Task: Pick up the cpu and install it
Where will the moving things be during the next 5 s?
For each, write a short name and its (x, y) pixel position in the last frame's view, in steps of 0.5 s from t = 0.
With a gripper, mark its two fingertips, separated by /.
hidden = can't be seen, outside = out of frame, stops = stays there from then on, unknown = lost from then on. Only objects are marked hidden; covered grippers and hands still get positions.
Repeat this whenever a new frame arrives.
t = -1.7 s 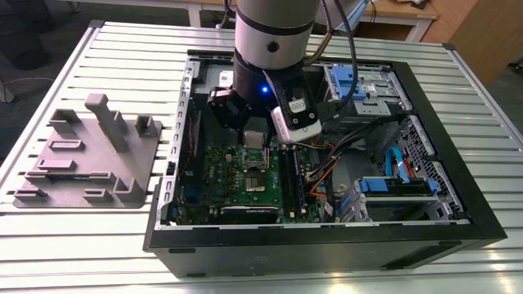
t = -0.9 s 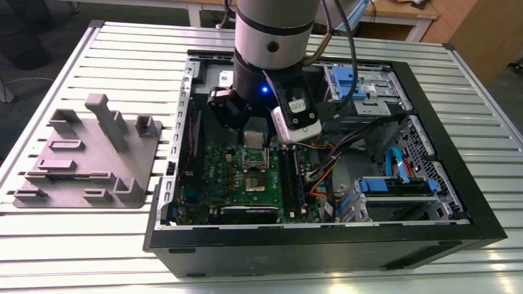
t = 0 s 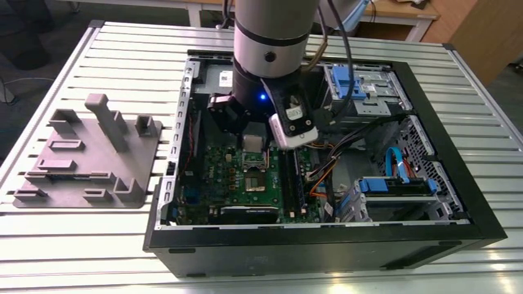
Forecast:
square silver CPU: (253, 144) (253, 146) (253, 149) (253, 151) (253, 152) stops
gripper: (267, 153)/(244, 151) (266, 156)/(244, 154) (266, 159)/(244, 157) (266, 160)/(244, 158) (265, 161)/(244, 159) (265, 162)/(244, 160) stops

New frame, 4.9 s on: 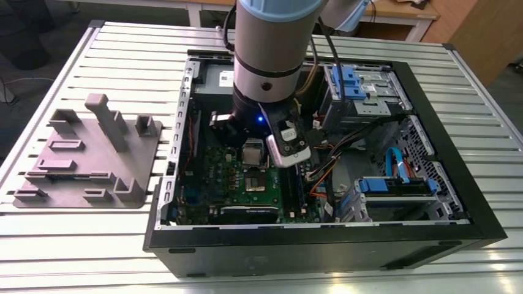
square silver CPU: (252, 156) (252, 156) (252, 157) (252, 158) (252, 160) (252, 161) (252, 161) (252, 162) (251, 164) (251, 167) (251, 169)
gripper: (265, 165)/(244, 163) (265, 166)/(244, 164) (265, 166)/(244, 165) (265, 167)/(244, 165) (265, 169)/(244, 167) (265, 169)/(244, 168) (265, 170)/(244, 168) (265, 170)/(244, 169) (265, 173)/(244, 171) (264, 175)/(244, 174) (264, 178)/(244, 177)

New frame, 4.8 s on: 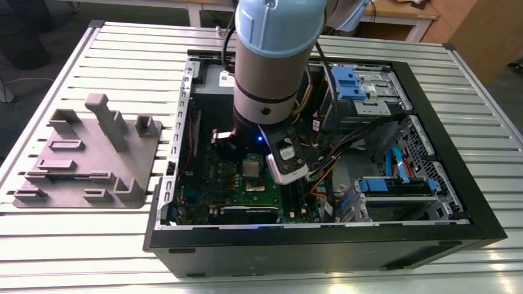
square silver CPU: (251, 168) (251, 170) (252, 173) (253, 174) (253, 176) (253, 178) stops
gripper: (264, 177)/(244, 176) (264, 179)/(244, 179) (264, 181)/(244, 181) (265, 183)/(245, 182) (266, 185)/(246, 185) stops

